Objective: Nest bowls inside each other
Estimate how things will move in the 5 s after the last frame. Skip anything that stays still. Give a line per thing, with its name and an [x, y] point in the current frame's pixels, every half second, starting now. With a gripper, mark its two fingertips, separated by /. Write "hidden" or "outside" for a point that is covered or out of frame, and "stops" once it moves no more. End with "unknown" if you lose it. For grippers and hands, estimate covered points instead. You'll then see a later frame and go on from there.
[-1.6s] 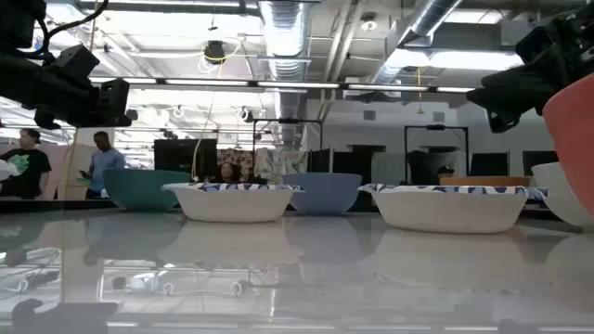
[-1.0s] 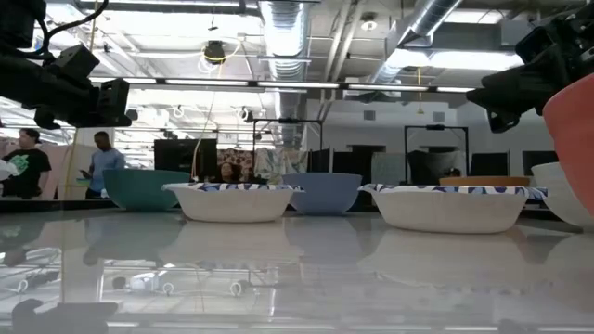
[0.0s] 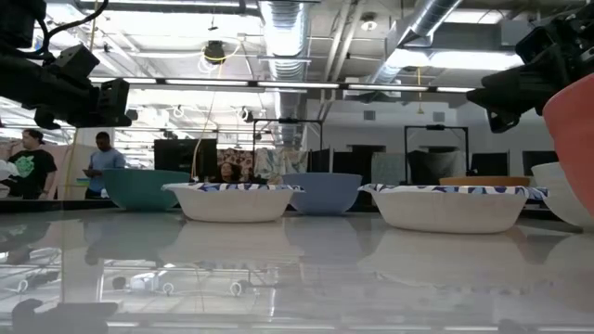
robot's left gripper: [127, 117]/[127, 117] [127, 117]/[127, 117] [127, 117]/[127, 117] [129, 117]/[129, 117] [134, 116]/[134, 116] [135, 116]/[135, 116] [146, 112]/[146, 112] [159, 90]/[159, 90] [159, 81]/[159, 81] [149, 31]/[139, 15] [151, 30]/[142, 11]
robot's right gripper: [482, 88]/[467, 102] [482, 88]/[467, 102] [482, 88]/[467, 102] [482, 90]/[466, 100] [476, 83]/[462, 92] [475, 61]/[461, 77] [474, 62]/[460, 77] [474, 63]/[460, 78] [475, 64]/[461, 81] [476, 26]/[462, 45] [437, 67]/[432, 81]

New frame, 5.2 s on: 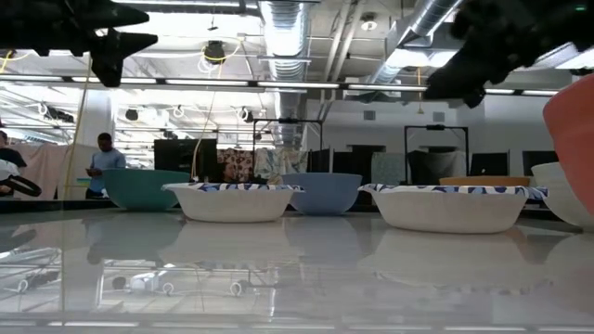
blue-patterned paper bowl: [452, 208] [452, 208] [449, 196] [445, 203] [443, 208] [438, 202] [431, 203] [422, 203] [393, 177] [366, 140] [324, 103]
robot's left gripper: [155, 42]/[149, 25] [159, 59]/[155, 46] [156, 77]/[153, 65] [156, 79]/[153, 67] [155, 84]/[152, 72] [155, 86]/[151, 75] [155, 86]/[151, 75] [153, 94]/[149, 84] [151, 107]/[154, 99] [143, 108]/[145, 101] [143, 108]/[145, 103]
robot's right gripper: [423, 86]/[419, 99] [404, 137]/[400, 146] [410, 191]/[411, 194] [402, 175]/[403, 181] [404, 170]/[401, 177] [415, 205]/[411, 207] [411, 212]/[409, 213] [405, 202]/[405, 202] [379, 166]/[379, 166] [369, 136]/[369, 136] [329, 106]/[329, 107]

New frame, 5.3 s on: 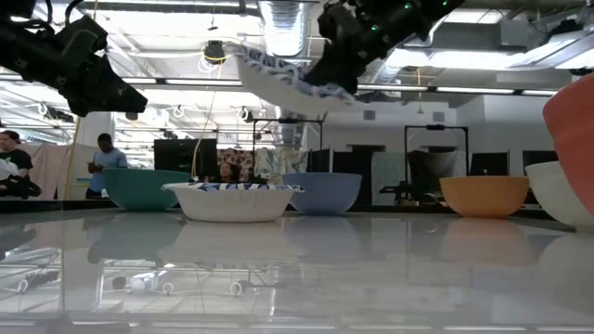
blue-patterned paper bowl: [290, 82] [249, 121] [247, 155] [247, 161] [243, 160] [240, 160] [237, 160] [240, 180] [245, 189] stops
robot's right gripper: [298, 87]/[298, 88] [268, 124]/[269, 125] [265, 152]/[265, 153] [266, 158]/[267, 159] [267, 163]/[267, 164] [260, 158]/[261, 159] [257, 159]/[257, 160] [259, 179]/[259, 180] [262, 181]/[265, 185] [259, 173]/[265, 184] [261, 169]/[268, 180]

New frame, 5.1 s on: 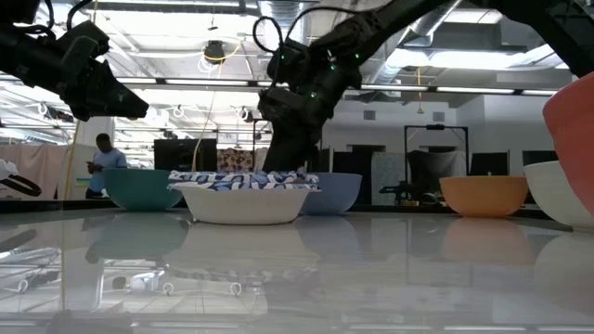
robot's left gripper: [144, 113]/[146, 108] [144, 113]/[146, 108] [144, 114]/[146, 109] [143, 112]/[142, 102] [143, 113]/[141, 103] [135, 110]/[131, 93] [133, 113]/[129, 97] [131, 117]/[127, 102] [130, 119]/[126, 104] [130, 119]/[126, 104] [128, 123]/[124, 108]
robot's right gripper: [265, 168]/[271, 176] [254, 147]/[260, 153] [191, 82]/[189, 92] [158, 42]/[150, 41] [96, 70]/[95, 68] [44, 17]/[83, 65] [43, 65]/[98, 106] outside/[64, 139] outside/[40, 168] outside/[28, 190] [21, 188]/[27, 191]

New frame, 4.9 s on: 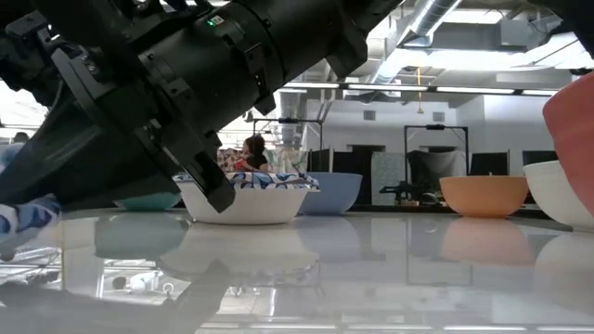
blue-patterned paper bowl: [9, 223] [9, 206] [23, 119] [93, 58] [202, 89] [269, 97] [307, 112] [283, 129] [265, 140] [251, 158] [252, 172]
robot's left gripper: [128, 123]/[124, 108] [125, 128]/[122, 113] [129, 127]/[126, 114] [130, 127]/[128, 113] [132, 127]/[132, 115] [131, 127]/[129, 114] [139, 112]/[136, 98] [147, 100]/[145, 88] stops
robot's right gripper: [13, 188]/[32, 198] [28, 190]/[30, 192] [82, 97]/[83, 99] [192, 60]/[193, 61] [256, 74]/[256, 75] [303, 90]/[303, 90] [340, 108]/[340, 108] [318, 142]/[318, 142] [306, 140]/[306, 141] [296, 154]/[296, 154] [300, 161]/[302, 163]

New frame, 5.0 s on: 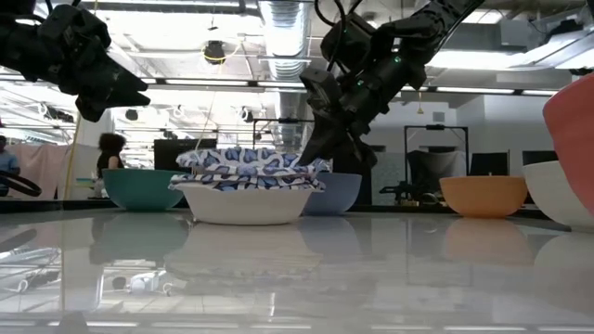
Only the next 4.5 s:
blue-patterned paper bowl: [252, 172] [252, 172] [249, 179] [249, 190] stops
teal bowl: [146, 189] [146, 189] [146, 189] [146, 189] [146, 189] [146, 189] [146, 189] [137, 187] [123, 184] [143, 180]
robot's left gripper: [147, 102]/[146, 91] [146, 105]/[144, 95] [146, 106]/[144, 95] [145, 105]/[143, 94] [141, 113]/[139, 103] [137, 129]/[142, 125] [141, 156]/[145, 159] [146, 164]/[149, 170] [137, 189]/[138, 190] [155, 185]/[155, 185]
robot's right gripper: [300, 161]/[302, 163] [298, 159]/[300, 162] [291, 151]/[298, 160] [291, 150]/[300, 163] [292, 140]/[300, 151] [300, 128]/[309, 136] [311, 108]/[319, 116] [311, 100]/[318, 109] [314, 98]/[320, 106] [314, 103]/[323, 109]

